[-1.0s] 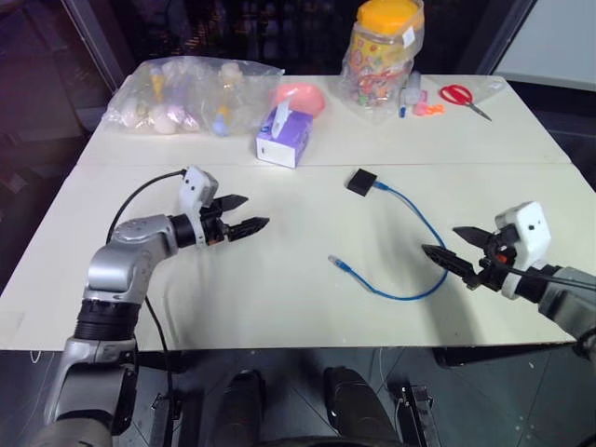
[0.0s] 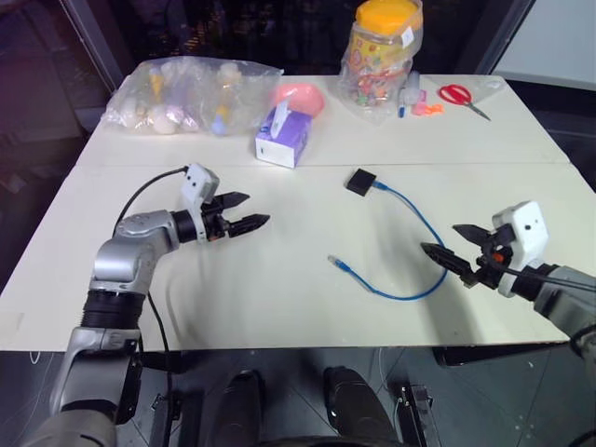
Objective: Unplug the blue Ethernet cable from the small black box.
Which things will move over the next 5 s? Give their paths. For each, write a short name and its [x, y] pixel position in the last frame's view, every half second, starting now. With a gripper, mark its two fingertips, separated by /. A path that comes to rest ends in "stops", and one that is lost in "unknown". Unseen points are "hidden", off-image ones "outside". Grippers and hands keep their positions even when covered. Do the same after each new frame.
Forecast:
small black box: [361, 182] [357, 181] [352, 181] [353, 168] [359, 147] [351, 141] [344, 140] [346, 134] [333, 115] [344, 134] [334, 133]
blue Ethernet cable: [402, 252] [400, 252] [397, 251] [400, 244] [409, 226] [413, 210] [412, 210] [410, 209] [413, 184] [421, 205] [436, 215]
left gripper: [250, 196]/[271, 216] [260, 184]/[278, 208] [269, 178]/[285, 205] [267, 173]/[285, 196] [286, 157]/[302, 172] [327, 140]/[334, 144] [341, 139]/[348, 141] [339, 133]/[346, 133] [330, 116]/[333, 113] [338, 134]/[343, 131] [330, 133]/[334, 130]
right gripper: [420, 243]/[452, 226] [392, 221]/[419, 202] [361, 200]/[383, 180] [377, 178]/[380, 174] [390, 150]/[393, 145] [388, 137]/[390, 130] [382, 139]/[385, 131] [385, 163]/[402, 127] [392, 118]/[396, 129] [370, 124]/[372, 129] [398, 126]/[400, 132]

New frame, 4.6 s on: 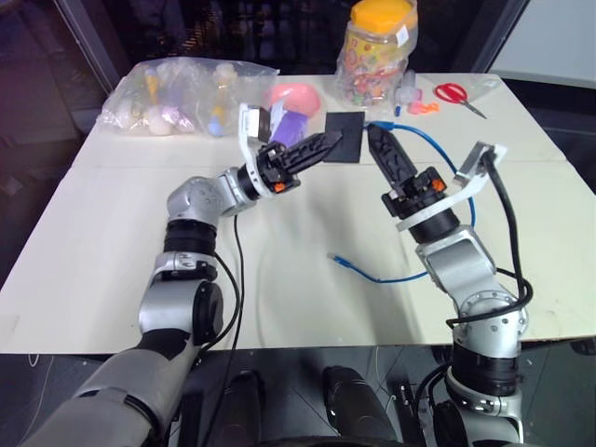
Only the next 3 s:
small black box: [344, 137] [332, 132] [320, 128] [323, 139] [334, 171] [342, 198] [336, 202]
blue Ethernet cable: [421, 207] [439, 217] [457, 228] [466, 243] [451, 255] [439, 264] [438, 264]
left gripper: [338, 136]/[343, 133] [328, 132]/[332, 129] [318, 129]/[322, 125] [314, 141]/[319, 140] [332, 168]/[338, 174] [338, 190]/[348, 203] [308, 189]/[327, 210]
right gripper: [370, 124]/[372, 129] [406, 126]/[407, 133] [441, 128]/[442, 136] [455, 151]/[456, 159] [429, 177]/[431, 188] [411, 199]/[414, 213] [421, 207]/[423, 219]

